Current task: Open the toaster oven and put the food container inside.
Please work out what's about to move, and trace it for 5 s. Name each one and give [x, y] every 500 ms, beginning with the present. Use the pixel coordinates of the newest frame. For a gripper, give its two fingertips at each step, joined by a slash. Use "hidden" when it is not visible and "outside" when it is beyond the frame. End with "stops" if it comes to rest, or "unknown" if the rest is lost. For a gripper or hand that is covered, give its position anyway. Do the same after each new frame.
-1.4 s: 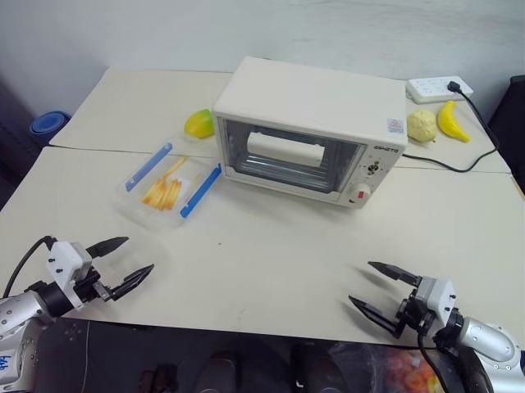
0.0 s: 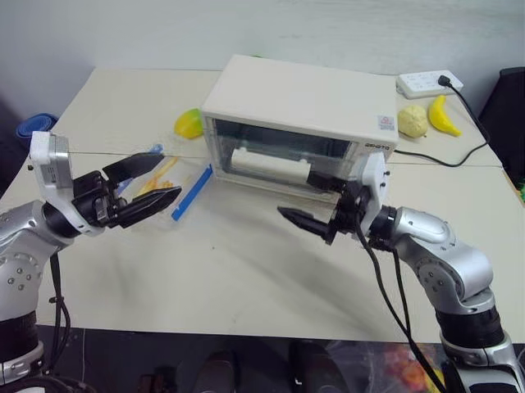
glass oven door with white handle: [276, 163] [272, 188] [272, 212] [269, 219] [276, 218] [272, 219] [267, 219] stops
clear food container with blue clips and fries: [161, 185] [161, 185] [170, 183] [167, 183] [176, 182] [171, 183] [161, 183] [171, 188] [226, 195] [272, 199] [272, 200]
left gripper: [164, 156]/[181, 188] [204, 126]/[206, 129] [229, 193]/[230, 196] [229, 221]/[231, 224] [137, 214]/[140, 218] [136, 201]/[138, 206] [139, 197]/[142, 202] [136, 192]/[140, 197] [189, 178]/[191, 183] [235, 167]/[236, 171] [190, 194]/[192, 200]
right gripper: [289, 172]/[277, 208] [284, 203]/[276, 246] [336, 255]/[319, 292] [343, 217]/[320, 255] [321, 201]/[299, 247] [312, 200]/[291, 247] [316, 212]/[293, 256] [324, 222]/[302, 264] [340, 229]/[314, 268] [351, 232]/[322, 269] [313, 248]/[299, 273]

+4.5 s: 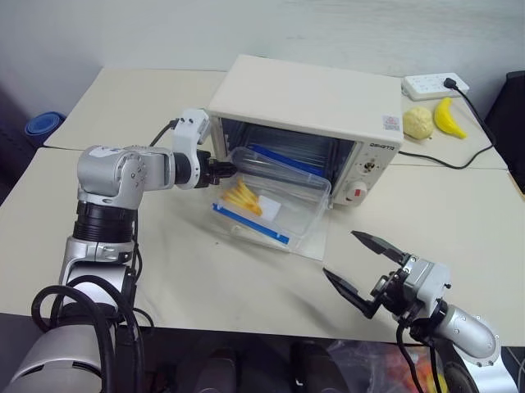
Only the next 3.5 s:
glass oven door with white handle: [267, 219] [267, 219] [267, 219] [267, 219] [262, 218] [260, 218] [263, 206] [278, 157]
clear food container with blue clips and fries: [272, 199] [272, 200] [275, 191] [282, 166] [279, 153] stops
left gripper: [235, 167]/[236, 171] [190, 194]/[192, 200] [224, 205]/[226, 209] [251, 183]/[253, 187] [239, 184]/[240, 188] [193, 191]/[200, 212] [155, 203]/[169, 236] [137, 225]/[159, 256]
right gripper: [351, 232]/[322, 269] [313, 248]/[299, 273] [290, 238]/[287, 245] [290, 200]/[288, 204] [298, 192]/[297, 196] [306, 223]/[305, 227] [314, 240]/[313, 245] [340, 229]/[335, 241]

